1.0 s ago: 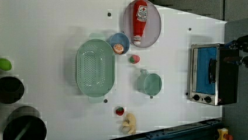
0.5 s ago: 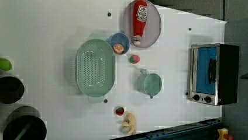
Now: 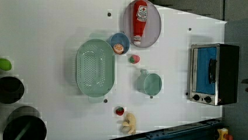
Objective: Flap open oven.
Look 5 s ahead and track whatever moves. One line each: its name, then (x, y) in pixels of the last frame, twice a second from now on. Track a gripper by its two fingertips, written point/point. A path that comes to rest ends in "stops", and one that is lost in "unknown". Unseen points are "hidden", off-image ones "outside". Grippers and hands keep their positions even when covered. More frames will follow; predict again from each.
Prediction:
blue oven door with black handle: (206, 71) (206, 71) (206, 71) (206, 71) (206, 71) (206, 71) (205, 71) (202, 71) (195, 70) (187, 70) (185, 70)
robot gripper: (241, 82)/(243, 81) (232, 82)/(234, 86) (235, 75)/(237, 77) (229, 69)/(231, 71) (215, 73)/(217, 75) (213, 73)/(214, 74) (210, 72)/(212, 73) (203, 71)/(205, 72) (190, 70)/(193, 71) (177, 69)/(179, 70) (175, 64)/(178, 66)

